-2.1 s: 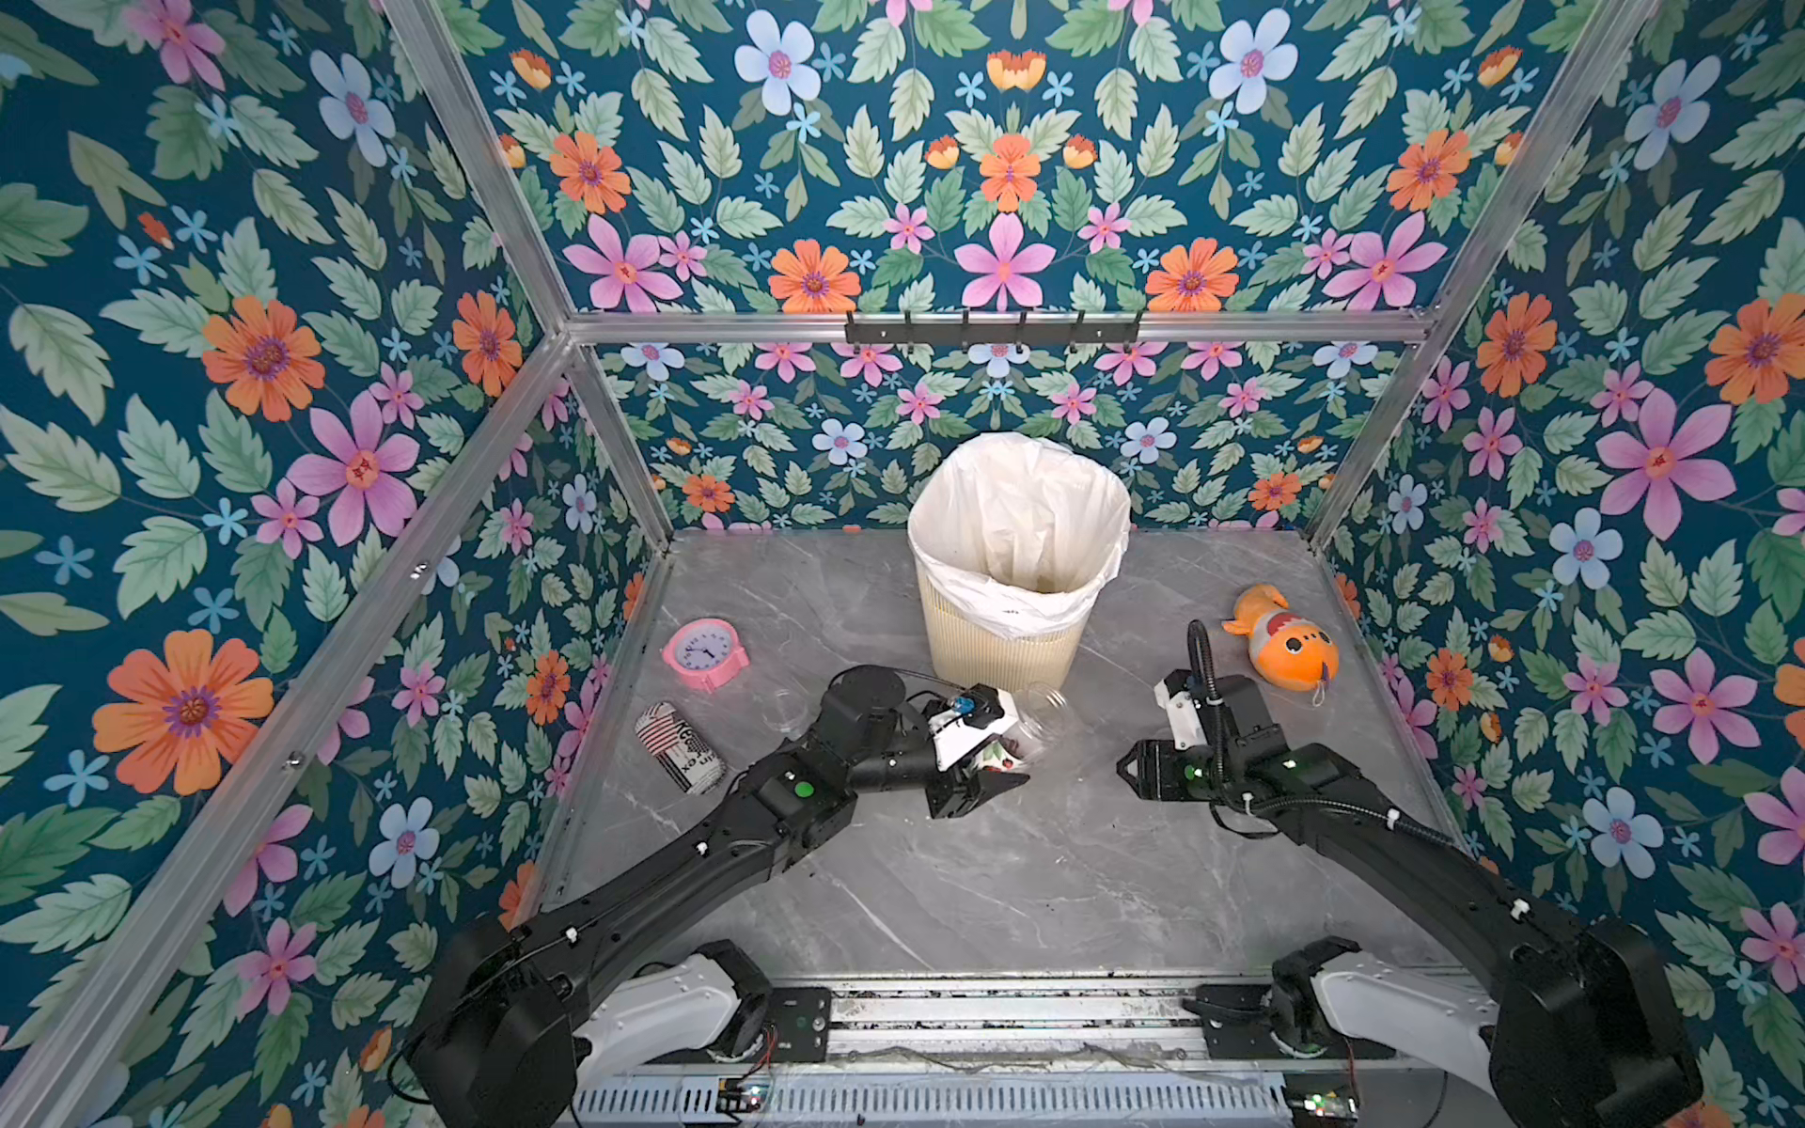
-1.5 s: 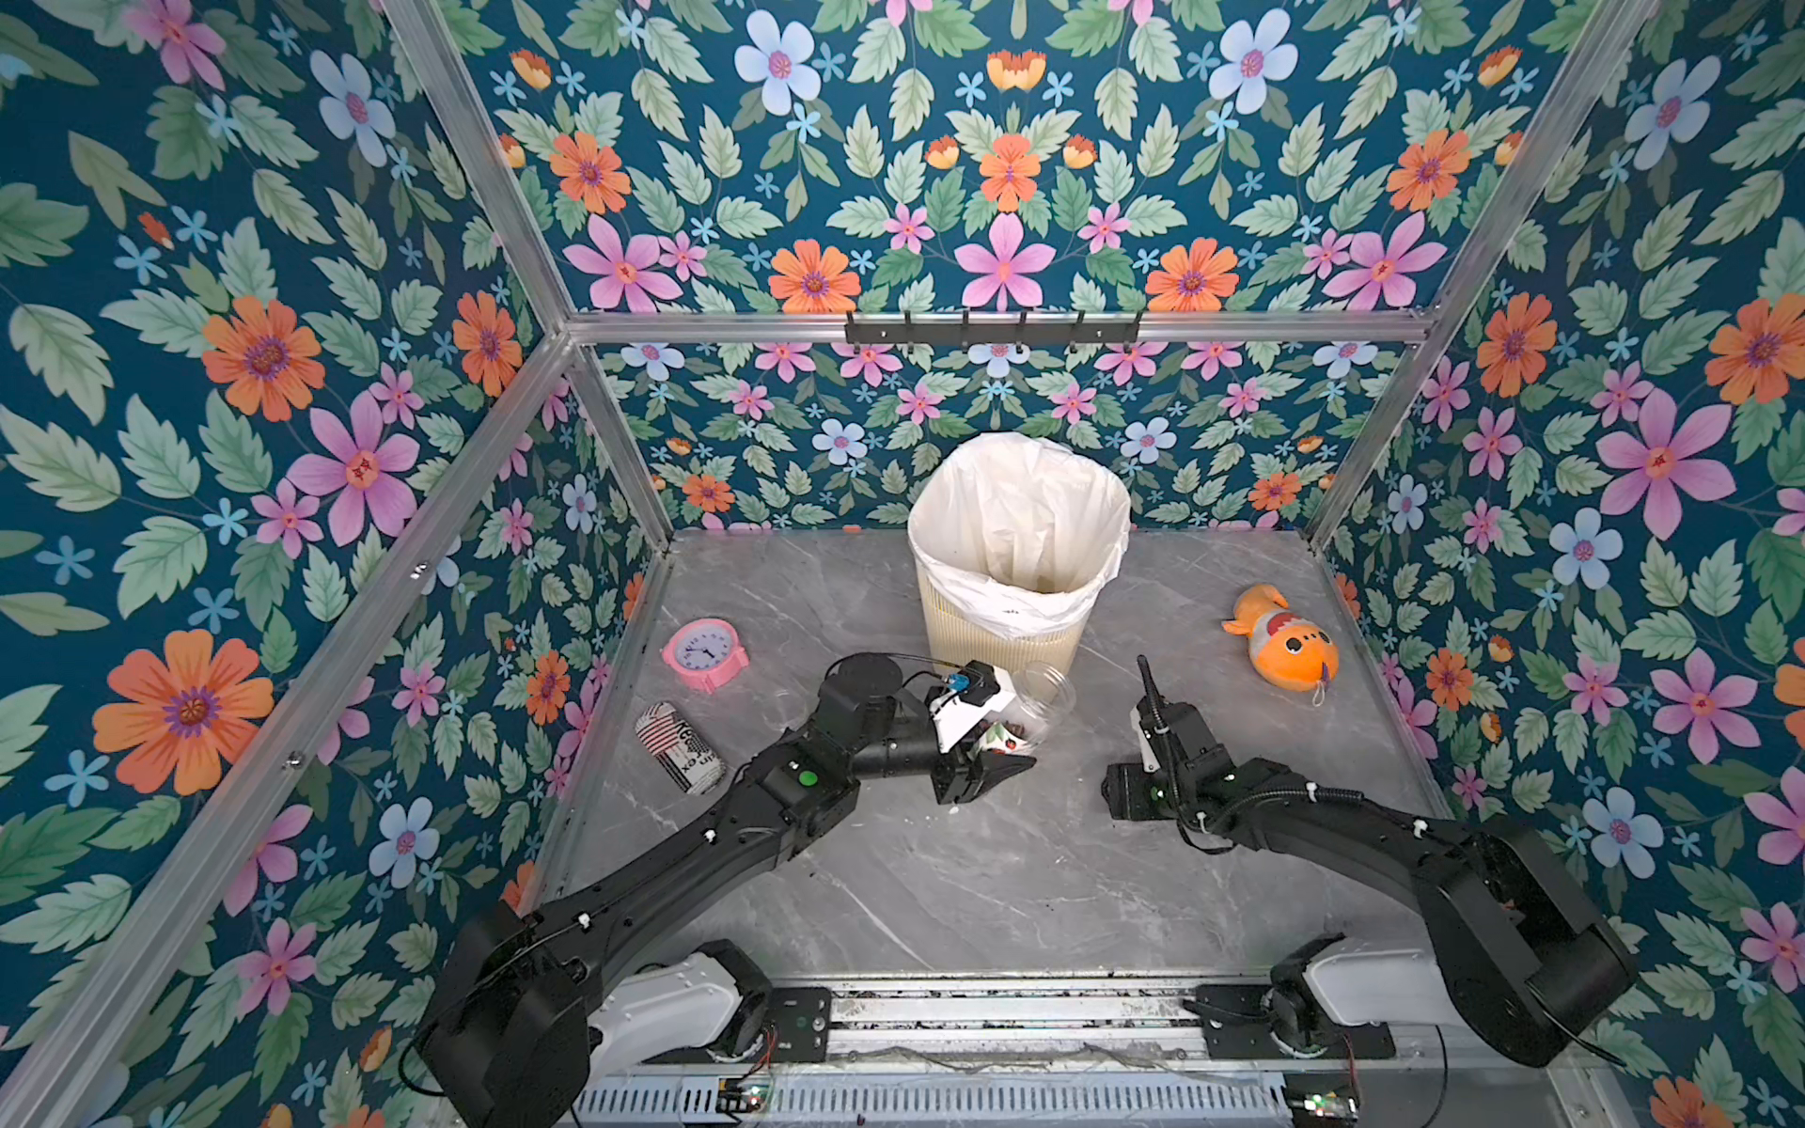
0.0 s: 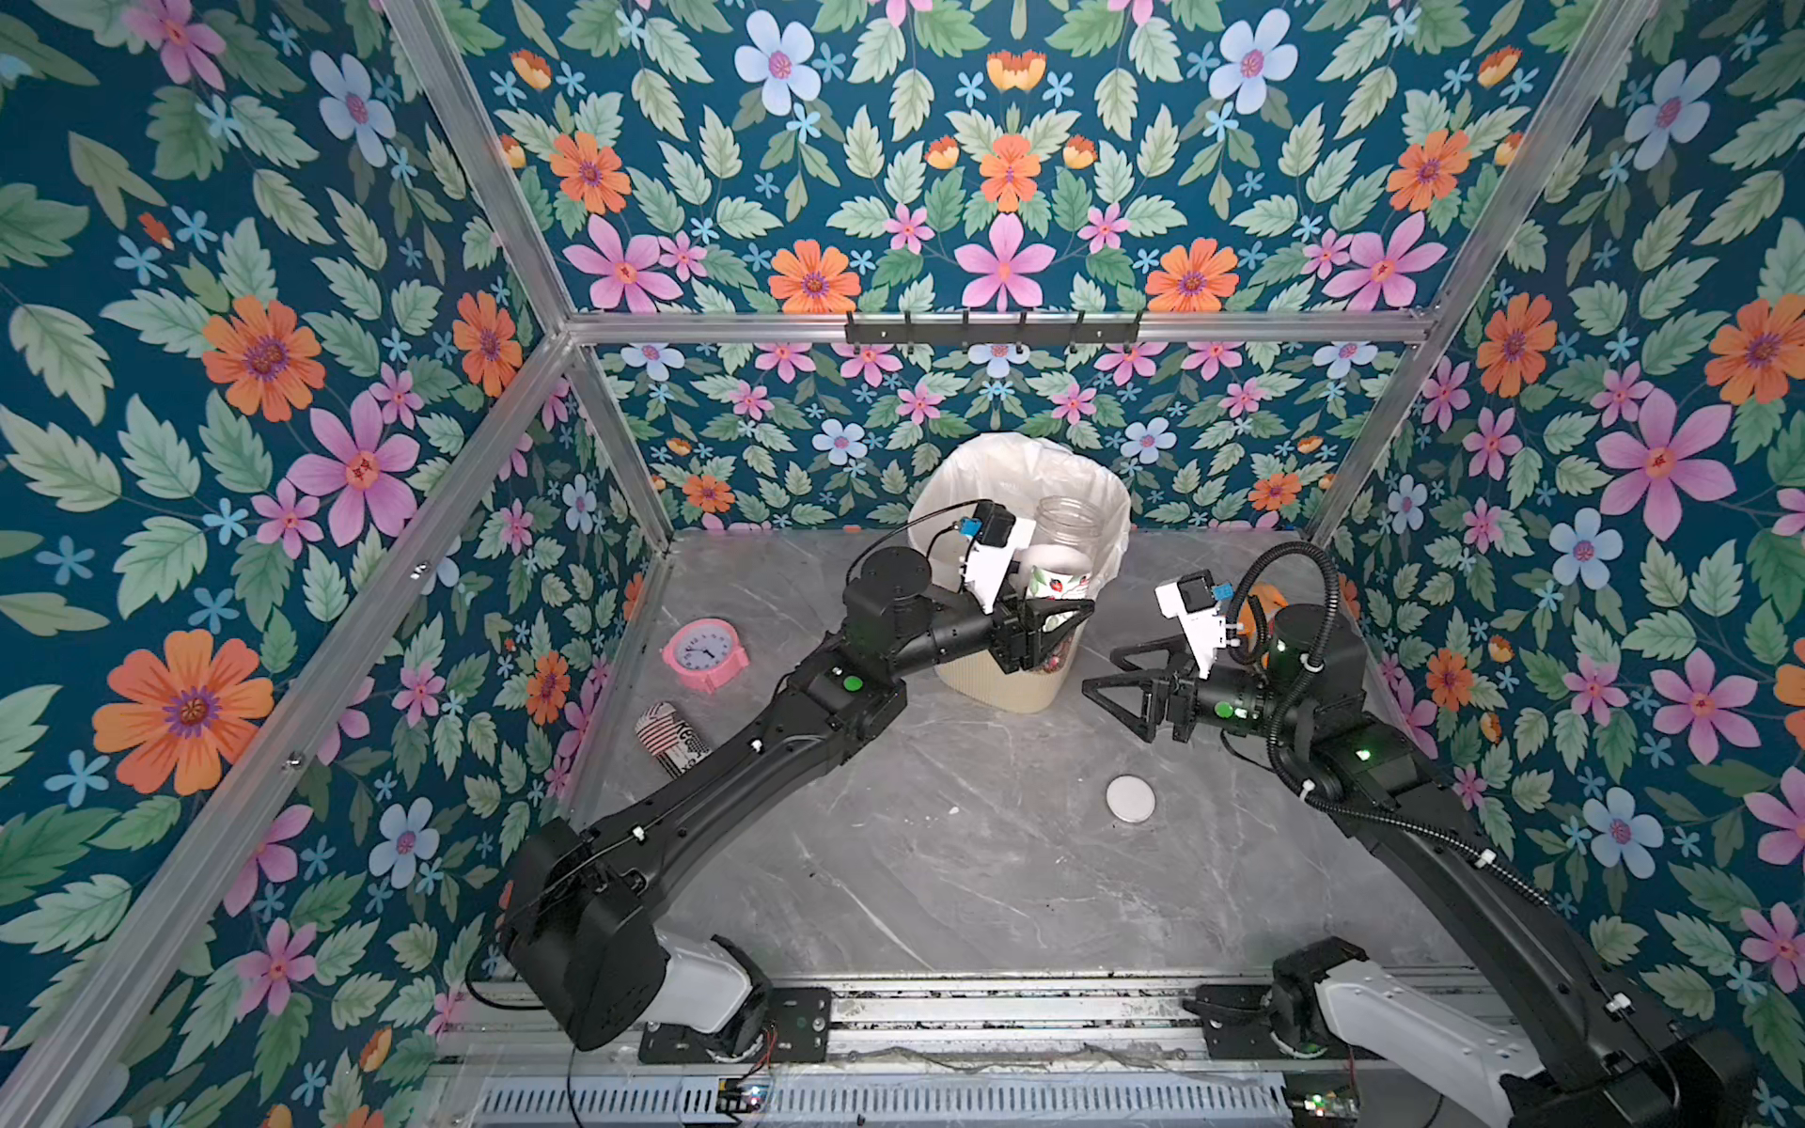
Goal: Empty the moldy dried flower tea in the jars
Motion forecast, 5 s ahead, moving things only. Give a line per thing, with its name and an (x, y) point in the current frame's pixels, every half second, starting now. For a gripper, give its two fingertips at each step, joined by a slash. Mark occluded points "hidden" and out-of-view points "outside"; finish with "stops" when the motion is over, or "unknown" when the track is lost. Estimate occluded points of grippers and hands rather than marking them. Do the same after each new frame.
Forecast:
clear jar with floral label: (1058, 584) (1080, 553) (1085, 548) (1081, 552) (1070, 564) (1060, 586) (1060, 582) (1060, 564) (1069, 509) (1091, 457) (1106, 448)
robot's left gripper: (1062, 575)/(1092, 604) (1092, 548)/(1118, 573) (1109, 538)/(1128, 566) (1101, 543)/(1129, 582) (1056, 510)/(1093, 543) (1039, 502)/(1074, 523) (1051, 510)/(1076, 524) (1043, 497)/(1067, 504) (1026, 442)/(1051, 440) (1028, 399)/(1050, 387) (1030, 405)/(1049, 391)
robot's right gripper: (1084, 685)/(1109, 656) (1066, 650)/(1075, 610) (1060, 635)/(1062, 603) (1060, 640)/(1062, 610) (1060, 642)/(1073, 616) (1060, 666)/(1082, 637) (1060, 659)/(1084, 630) (1060, 641)/(1095, 602) (1103, 565)/(1146, 549) (1136, 496)/(1153, 537) (1172, 437)/(1143, 490)

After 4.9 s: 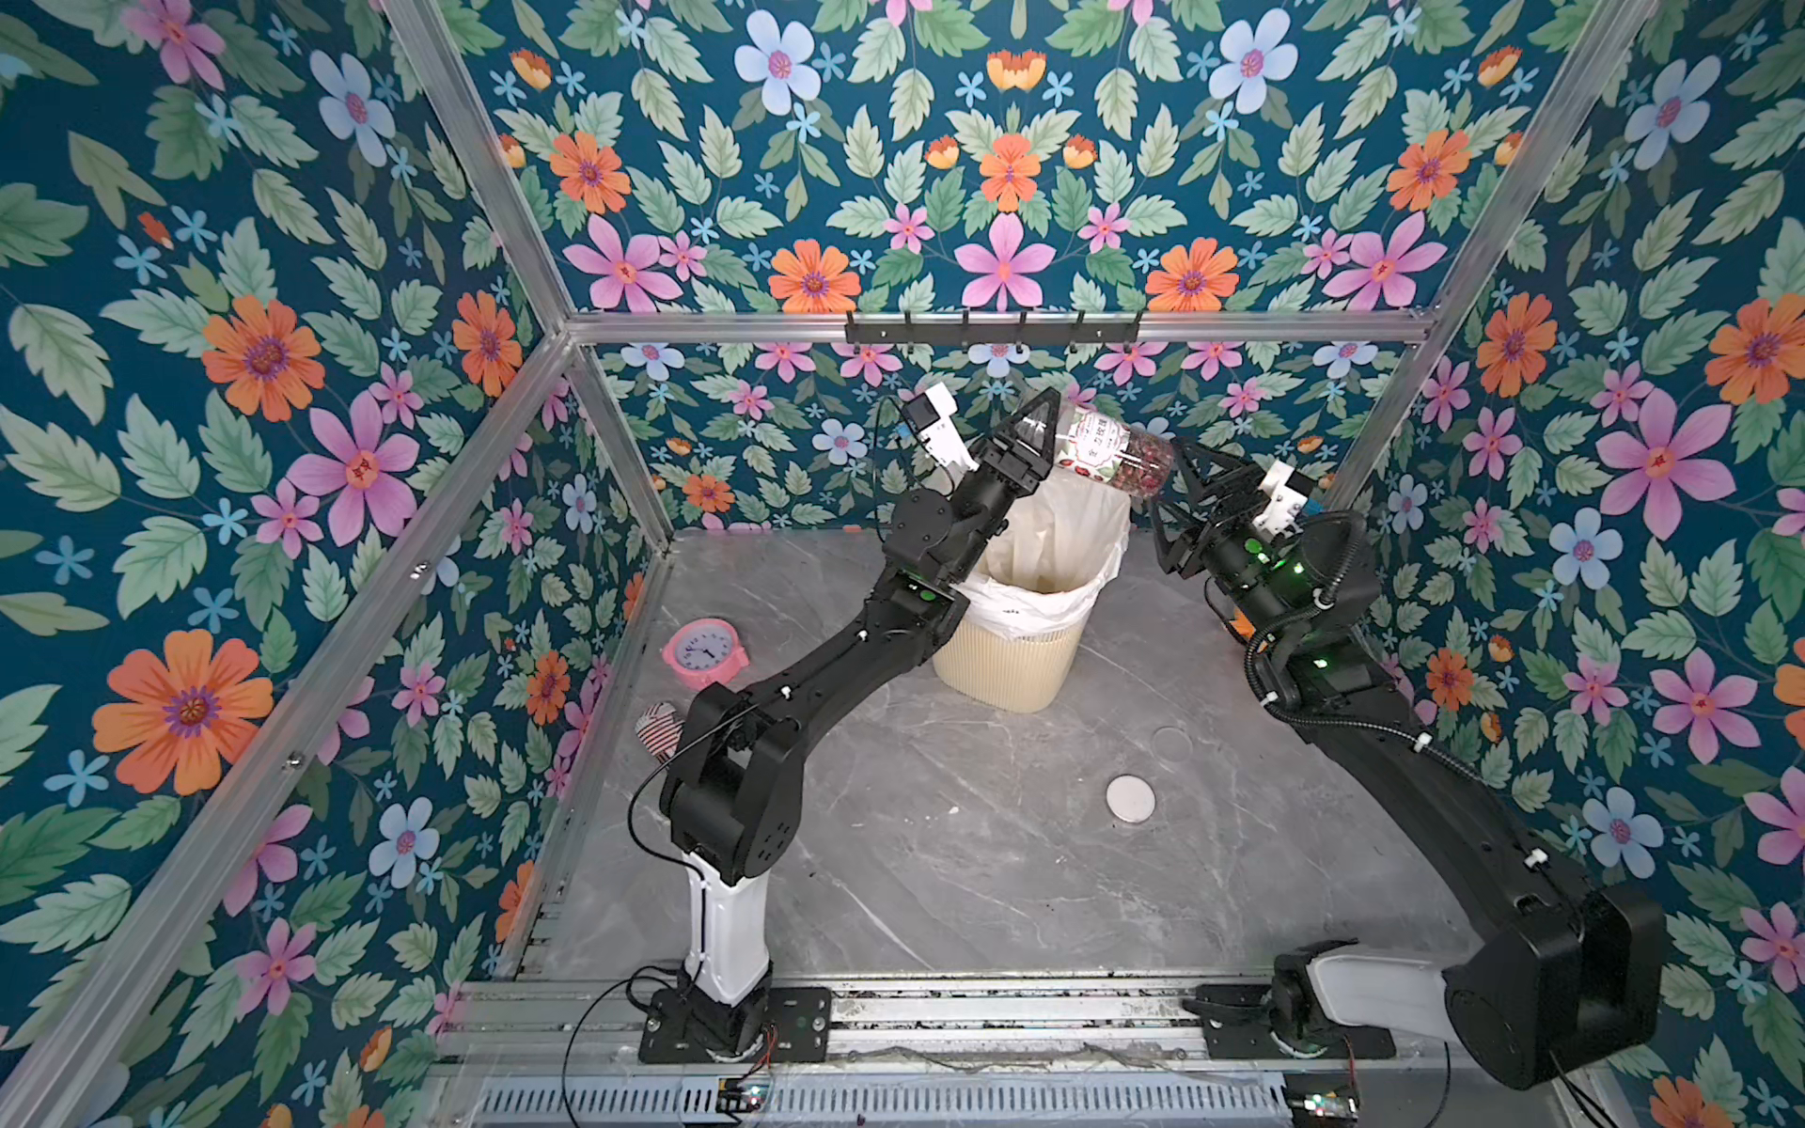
clear jar with floral label: (1103, 448) (1120, 448) (1125, 457) (1130, 459) (1133, 475) (1100, 497) (1056, 535) (1073, 517) (1082, 502) (1097, 482) (1101, 464)
robot's left gripper: (1029, 402)/(1048, 389) (1052, 411)/(1069, 398) (1060, 425)/(1079, 414) (1050, 436)/(1077, 422) (966, 452)/(998, 432) (910, 470)/(950, 450) (868, 507)/(911, 488) (862, 519)/(905, 498) (861, 519)/(904, 499) (901, 486)/(933, 477) (993, 464)/(1014, 461)
robot's right gripper: (1177, 440)/(1152, 493) (1169, 416)/(1131, 471) (1169, 418)/(1137, 463) (1171, 424)/(1147, 459) (1186, 426)/(1176, 463) (1136, 436)/(1161, 462) (1036, 473)/(1080, 470) (1053, 459)/(1098, 457) (1058, 446)/(1103, 448) (1125, 419)/(1145, 445) (1131, 409)/(1124, 443)

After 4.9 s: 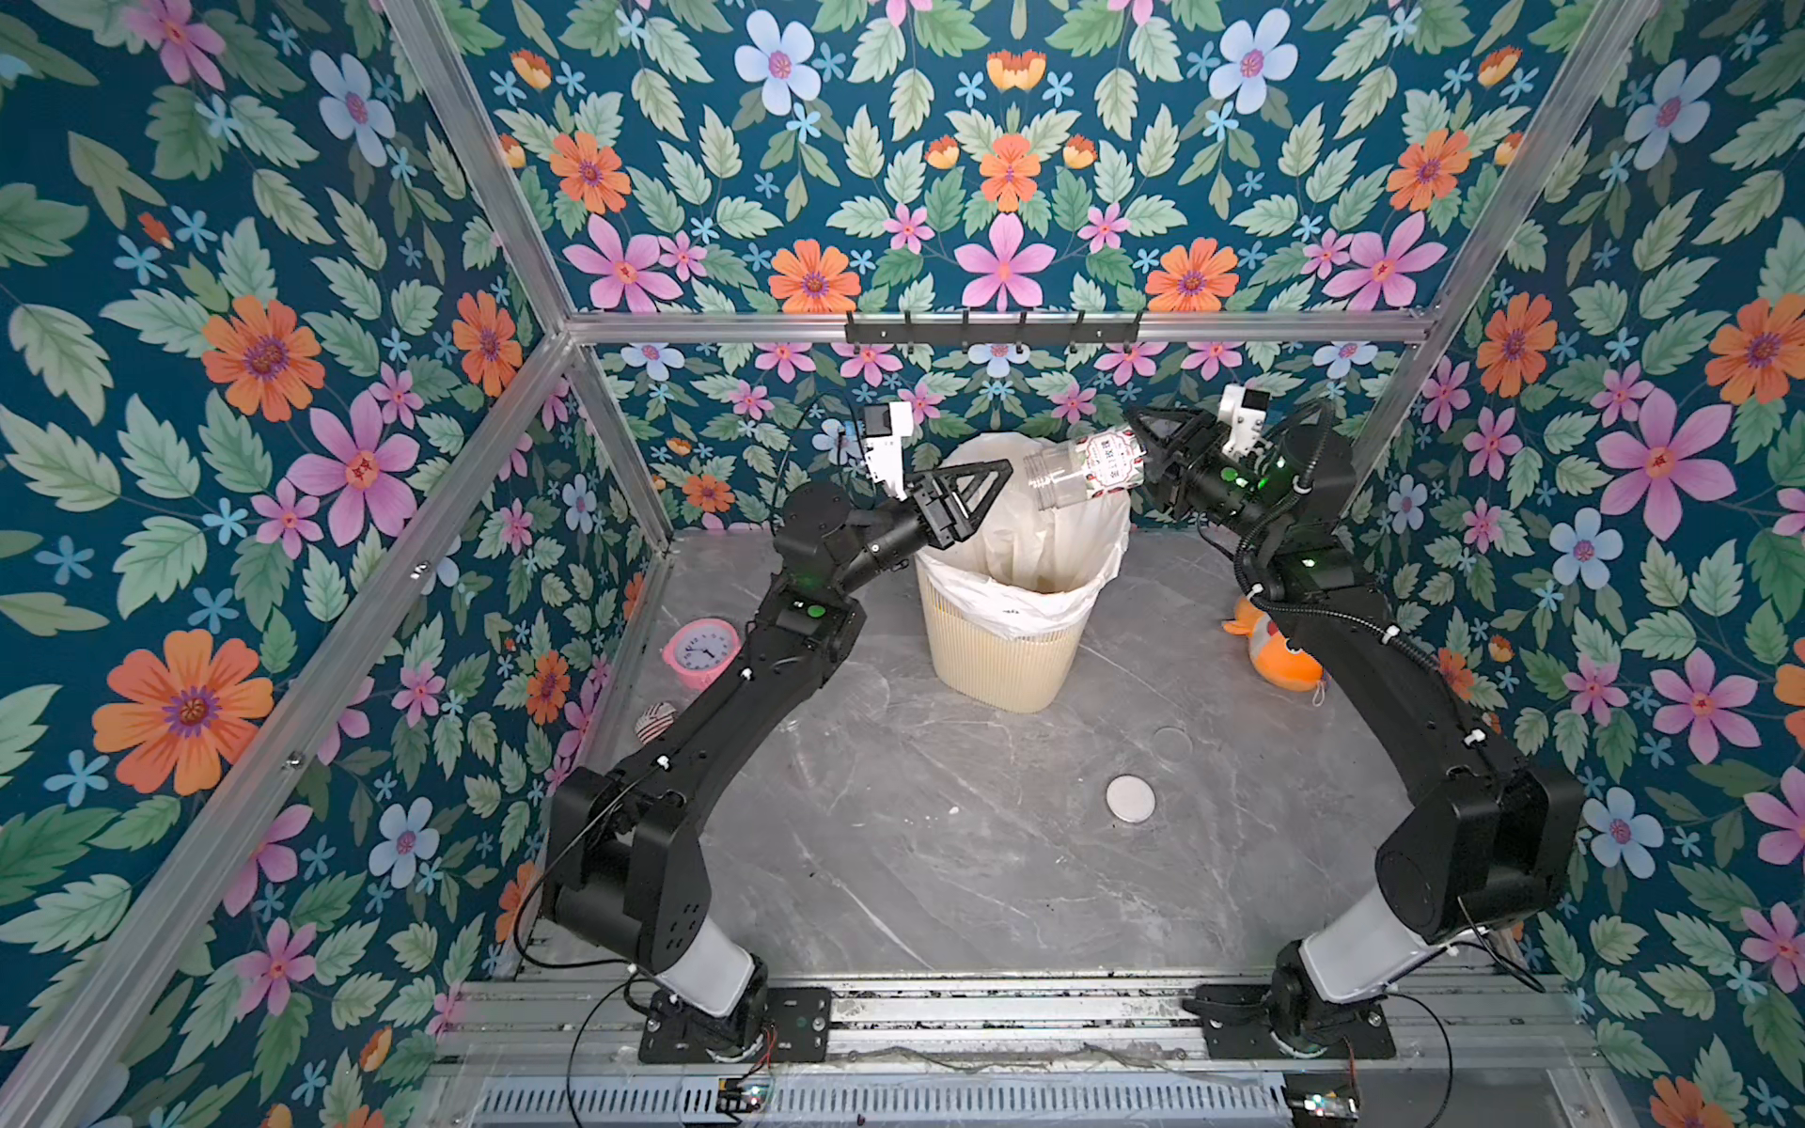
clear jar with floral label: (1100, 462) (1105, 470) (1110, 473) (1121, 474) (1123, 474) (1115, 481) (1073, 577) (996, 691) (922, 752) (902, 786) (905, 790)
robot's left gripper: (981, 463)/(1004, 461) (1034, 474)/(1049, 469) (1050, 474)/(1059, 472) (1063, 476)/(1065, 475) (1071, 482)/(1073, 481) (1067, 479)/(1069, 478) (1045, 574)/(1048, 573) (983, 694)/(988, 694) (933, 740)/(938, 741) (919, 774)/(924, 775) (914, 774)/(933, 778)
robot's right gripper: (1130, 409)/(1127, 442) (1132, 417)/(1123, 451) (1134, 423)/(1125, 456) (1144, 425)/(1133, 458) (1162, 435)/(1148, 474) (1223, 443)/(1207, 487) (1231, 480)/(1240, 521) (1234, 495)/(1246, 535) (1231, 504)/(1243, 545) (1223, 516)/(1235, 557) (1226, 517)/(1236, 558)

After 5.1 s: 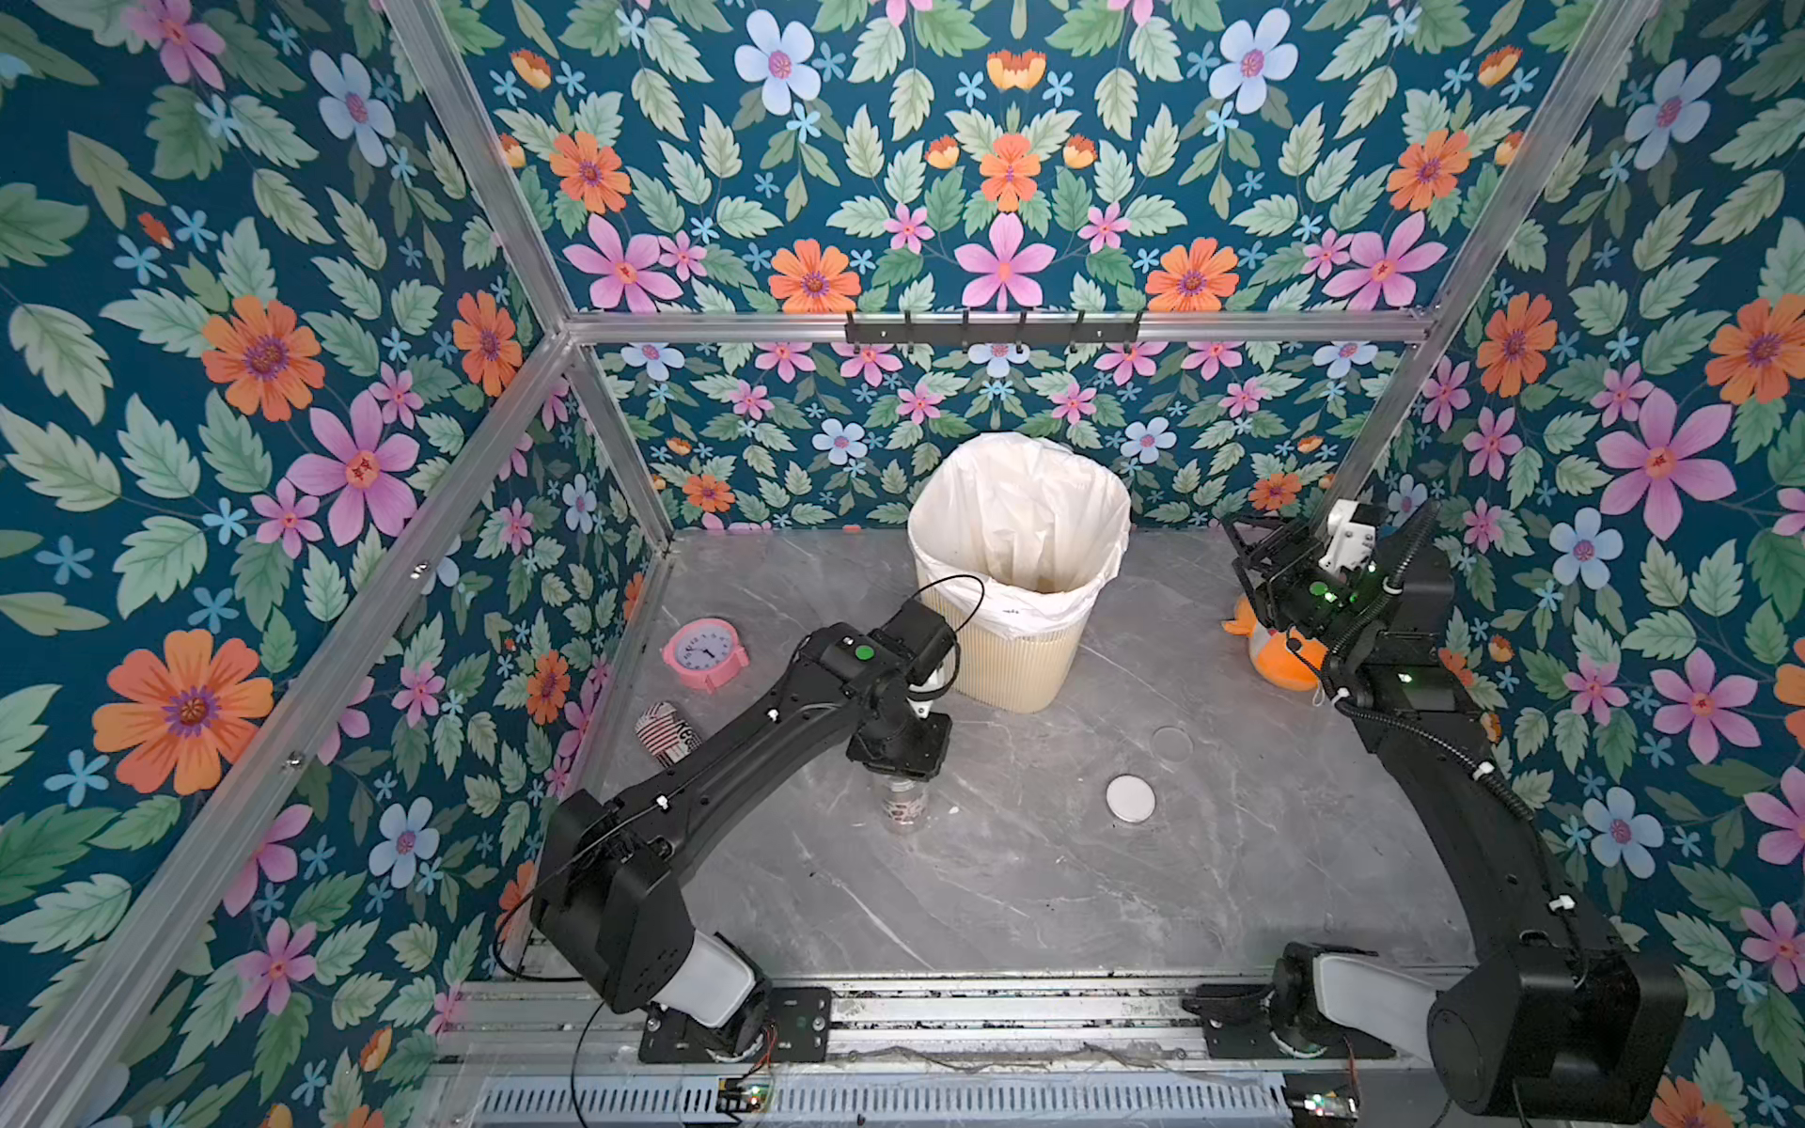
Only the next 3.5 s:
robot's left gripper: (913, 773)/(934, 777) (905, 740)/(942, 747) (811, 634)/(884, 638) (640, 693)/(722, 665) (616, 751)/(681, 706) (664, 721)/(733, 692) (690, 705)/(759, 686) (690, 696)/(759, 677)
robot's right gripper: (1227, 517)/(1237, 558) (1229, 515)/(1238, 556) (1223, 543)/(1254, 576) (1209, 653)/(1267, 667) (1218, 674)/(1285, 691) stops

